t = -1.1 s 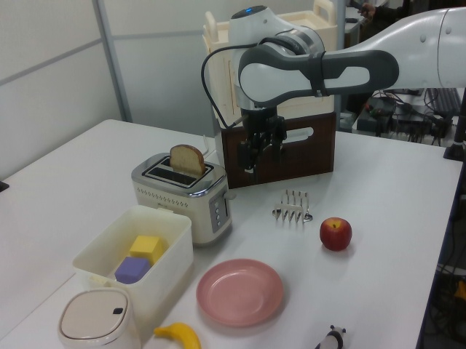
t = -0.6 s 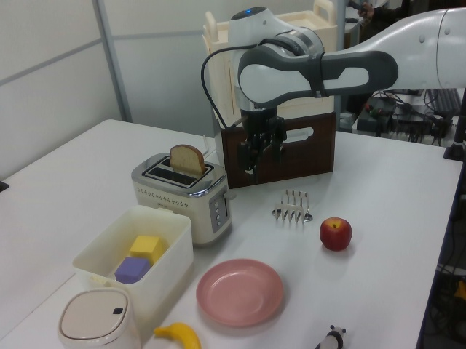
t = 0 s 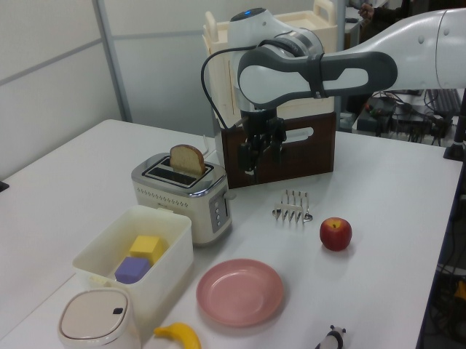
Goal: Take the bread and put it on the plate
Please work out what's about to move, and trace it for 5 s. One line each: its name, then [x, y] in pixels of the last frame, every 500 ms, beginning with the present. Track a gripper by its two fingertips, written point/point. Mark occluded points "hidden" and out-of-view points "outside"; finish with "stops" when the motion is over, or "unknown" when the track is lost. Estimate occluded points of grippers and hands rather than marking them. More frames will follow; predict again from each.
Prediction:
slice of bread: [189, 173] [189, 173] [189, 173] [189, 173] [189, 173] [189, 173] [189, 173] [187, 170] [183, 154] [184, 137] [206, 193]
gripper: [276, 161]/[254, 180] [276, 161]/[255, 180] [275, 161]/[255, 181] [269, 158]/[248, 176] [254, 147]/[233, 164] [222, 141]/[198, 154] [213, 146]/[189, 159] [200, 155]/[186, 161] [187, 134]/[183, 135] [189, 112]/[186, 113] [207, 171]/[204, 172]

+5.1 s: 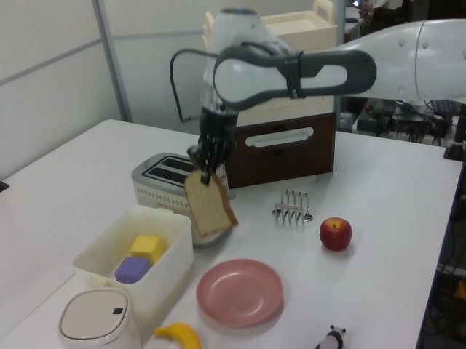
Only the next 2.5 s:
slice of bread: [210, 204] [213, 249] [215, 274] [223, 277] [234, 283] [234, 283]
gripper: [209, 181]/[206, 182] [212, 227]/[208, 228] [214, 251]/[210, 252] [230, 238]/[205, 249] [243, 212]/[220, 227] [266, 181]/[244, 200]

